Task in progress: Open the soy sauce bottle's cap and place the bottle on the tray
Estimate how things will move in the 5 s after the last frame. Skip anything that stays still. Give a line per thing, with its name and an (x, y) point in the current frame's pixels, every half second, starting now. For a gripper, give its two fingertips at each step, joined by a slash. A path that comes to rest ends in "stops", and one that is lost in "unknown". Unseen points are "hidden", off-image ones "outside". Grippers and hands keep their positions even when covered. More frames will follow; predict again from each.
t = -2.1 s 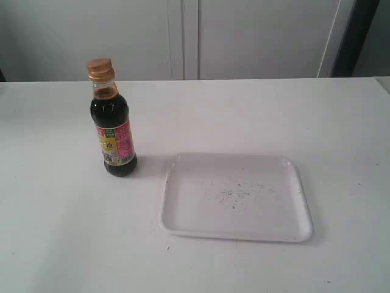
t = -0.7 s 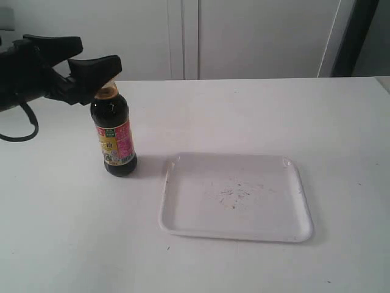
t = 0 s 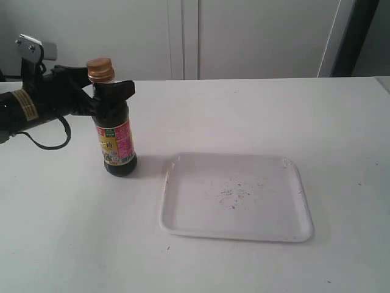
robot's left gripper: (103, 73)/(136, 83) (111, 99)/(141, 110) (119, 118)/(140, 128) (122, 119)/(141, 131) stops
robot's right gripper: outside outside outside outside outside outside outside outside (298, 44)/(298, 44) (220, 82)/(220, 82) (166, 92)/(166, 92)

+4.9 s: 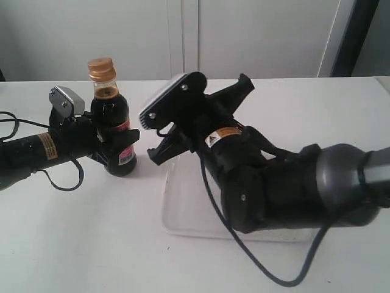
robot's right gripper: (179, 95)/(179, 95) (116, 101)/(116, 101) (104, 103)/(104, 103) (81, 101)/(82, 101) (91, 90)/(92, 90) (95, 81)/(95, 81) (100, 59)/(100, 59) (133, 42)/(133, 42) (194, 66)/(194, 66) (268, 61)/(268, 61) (335, 85)/(335, 85)

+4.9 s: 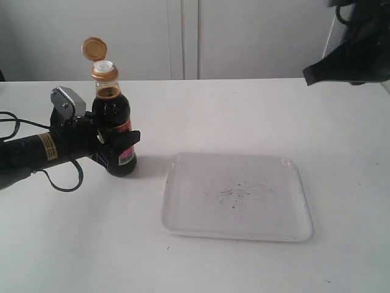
soy sauce bottle with orange flip cap: (113, 118) (110, 108) (127, 103) (157, 102) (186, 112) (214, 125) (232, 140) (233, 145) stops
robot's left gripper: (125, 120)/(143, 134) (122, 119)/(141, 134) (117, 101)/(137, 116) (167, 104)/(190, 121) (211, 118)/(237, 140) (226, 120)/(256, 141) (234, 140)/(262, 158) (237, 146)/(264, 165) (234, 140)/(273, 168) (231, 133)/(271, 162) (231, 111)/(275, 140)
robot's right gripper: (329, 75)/(329, 75) (337, 99)/(337, 99) (333, 105)/(333, 104) (350, 117)/(350, 117) (353, 121)/(353, 121) (344, 128)/(345, 128) (343, 123)/(344, 123) stops

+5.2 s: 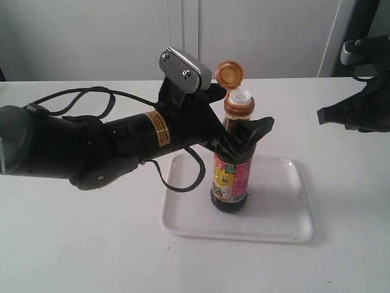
robot's left gripper: (229, 93)/(275, 120) (220, 64)/(271, 89) (201, 36)/(243, 58) (152, 46)/(155, 47) (44, 97)/(47, 98) outside outside outside outside outside outside
robot's right gripper: (343, 124)/(343, 124) (342, 124)/(343, 124) (342, 123)/(342, 123) (344, 123)/(344, 123) (362, 117)/(362, 117) (389, 120)/(389, 120) outside outside outside outside outside

